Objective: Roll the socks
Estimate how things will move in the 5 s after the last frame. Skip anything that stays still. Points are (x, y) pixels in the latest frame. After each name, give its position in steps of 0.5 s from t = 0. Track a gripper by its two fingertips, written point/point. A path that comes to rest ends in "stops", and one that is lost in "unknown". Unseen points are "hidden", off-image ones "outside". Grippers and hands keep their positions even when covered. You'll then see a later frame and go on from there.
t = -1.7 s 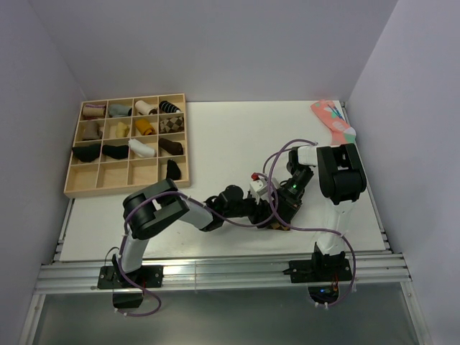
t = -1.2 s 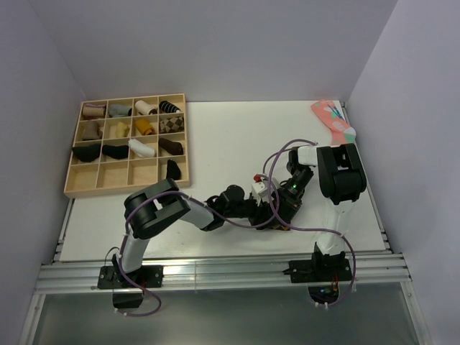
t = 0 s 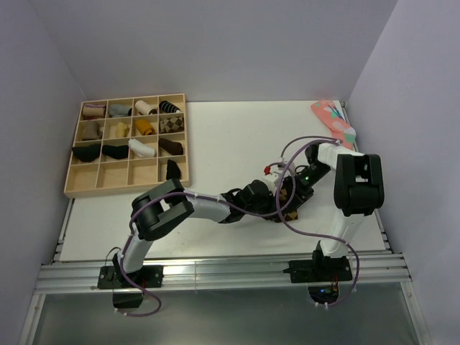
brown argyle sock: (285, 205) (280, 205) (275, 205) (272, 205) (273, 206) (273, 206) (273, 206) (271, 207) (270, 209) (276, 211) (278, 213)
robot's left gripper: (282, 214)/(282, 214) (270, 214)/(270, 214) (264, 218)/(264, 218) (268, 221)/(268, 221) (267, 221)/(267, 221) (267, 221)/(267, 221) (267, 221)/(267, 221) (264, 221)/(266, 221) (261, 219)/(269, 217) (254, 211)/(263, 216) (268, 211)/(278, 224)
robot's right gripper: (289, 211)/(293, 208) (293, 196)/(298, 193) (292, 195)/(294, 192) (291, 206)/(292, 199) (285, 224)/(283, 212) (280, 226)/(277, 213) (278, 228)/(276, 216) (276, 224)/(276, 219) (280, 222)/(280, 219) (282, 221)/(283, 220) (284, 222)/(284, 221)

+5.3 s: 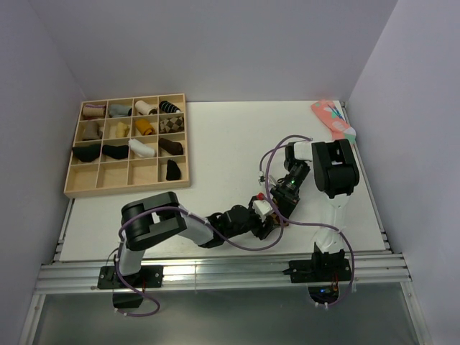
robot's left gripper: (269, 212)/(278, 225) (272, 215)/(277, 222) (277, 216)/(280, 220) (272, 216)/(276, 218) (265, 227)/(269, 229) (268, 232)/(271, 233) stops
robot's right gripper: (284, 222)/(284, 221) (285, 222)/(286, 221) (286, 221)/(288, 218) (286, 201)/(289, 197) (289, 196)/(293, 191) (293, 204)/(294, 198) (293, 206)/(293, 198) (284, 221)/(283, 209) (283, 226)/(281, 214) (283, 231)/(280, 219) (280, 233)/(277, 221)

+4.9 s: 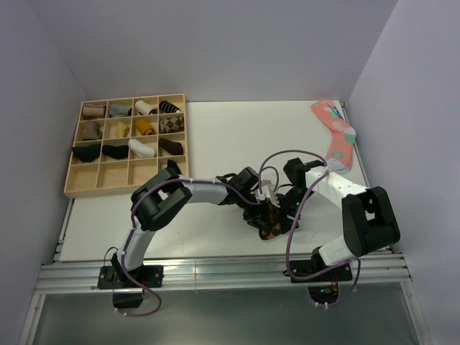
brown argyle sock: (273, 217) (273, 217) (272, 218) (272, 219) (272, 219) (272, 219) (272, 219) (269, 218) (266, 216) (264, 215) (269, 218)
robot's left gripper: (268, 231)/(271, 231) (268, 232)/(271, 231) (265, 229)/(269, 228) (254, 222)/(261, 220) (265, 195)/(272, 194) (270, 197)/(276, 198) (273, 203)/(275, 204) (262, 202)/(262, 202) (256, 199)/(256, 199) (249, 199)/(249, 199) (241, 193)/(245, 192)
robot's right gripper: (281, 233)/(278, 221) (279, 232)/(277, 222) (277, 230)/(277, 226) (277, 229)/(276, 225) (277, 230)/(277, 225) (277, 230)/(277, 225) (277, 230)/(277, 225) (277, 230)/(277, 226) (276, 226)/(275, 222) (274, 226)/(273, 223) (277, 229)/(277, 227)

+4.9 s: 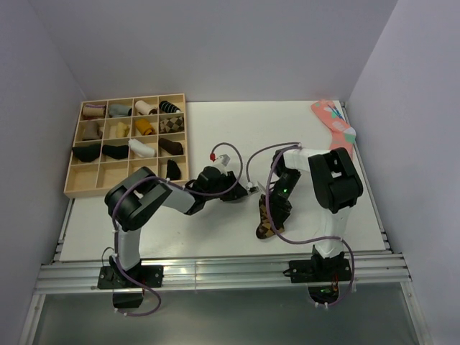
brown argyle sock: (269, 218) (272, 221) (272, 221) (273, 221) (280, 220) (284, 218) stops
robot's left gripper: (244, 193)/(248, 193) (245, 212)/(250, 214) (264, 216)/(269, 222) (269, 226)/(274, 232) (277, 227)/(278, 227) (281, 226)/(281, 226) (282, 226)/(282, 226) (281, 224)/(281, 224) (282, 224)/(282, 224) (280, 224)/(280, 224) (278, 223)/(278, 223)
robot's right gripper: (276, 228)/(276, 226) (278, 231)/(278, 229) (278, 231)/(278, 229) (278, 231)/(278, 229) (281, 228)/(281, 223) (281, 202)/(285, 197) (284, 197)/(289, 192) (281, 200)/(284, 198) (278, 199)/(279, 198) (278, 190)/(285, 185) (294, 188)/(301, 182)

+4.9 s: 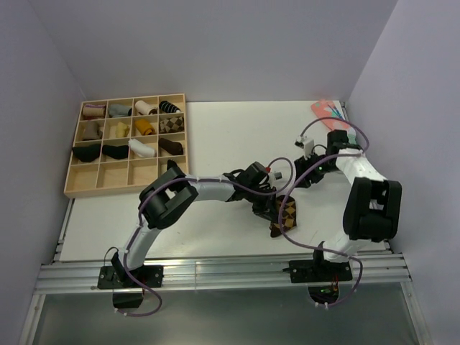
brown argyle sock: (284, 215) (284, 215) (283, 215) (283, 216) (283, 216) (283, 216) (283, 216) (283, 216) (281, 213) (274, 208) (269, 205)
robot's left gripper: (278, 223)/(278, 223) (278, 223)/(278, 223) (279, 223)/(279, 223) (279, 223)/(279, 223) (279, 223)/(279, 223) (270, 216)/(274, 216) (270, 199)/(276, 199) (276, 202)/(282, 203) (283, 208)/(283, 208) (262, 196)/(262, 196) (258, 196)/(258, 196)
robot's right gripper: (294, 185)/(301, 180) (296, 214)/(298, 204) (295, 227)/(294, 213) (288, 232)/(285, 217) (287, 232)/(285, 219) (287, 229)/(286, 221) (287, 229)/(286, 221) (287, 229)/(286, 221) (287, 229)/(286, 221) (283, 213)/(283, 205) (279, 216)/(277, 210)

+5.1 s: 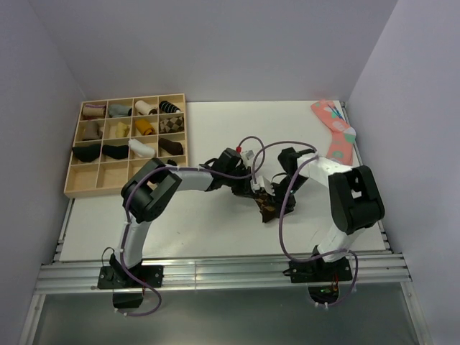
brown argyle sock: (269, 205) (267, 206) (272, 213) (273, 215) (273, 215) (275, 216) (280, 218) (284, 216) (283, 213) stops
robot's left gripper: (257, 196)/(257, 196) (255, 199)/(255, 199) (243, 197)/(248, 198) (260, 207)/(265, 212) (270, 215)/(275, 221) (275, 218)/(277, 222) (279, 220)/(279, 220) (282, 215)/(282, 215) (280, 213)/(280, 213) stops
robot's right gripper: (278, 217)/(277, 211) (277, 219)/(275, 215) (281, 225)/(279, 222) (281, 227)/(280, 225) (281, 227)/(280, 225) (282, 227)/(282, 225) (283, 225)/(282, 220) (281, 210)/(282, 202) (290, 205)/(292, 195) (292, 218)/(293, 205) (292, 218)/(292, 203)

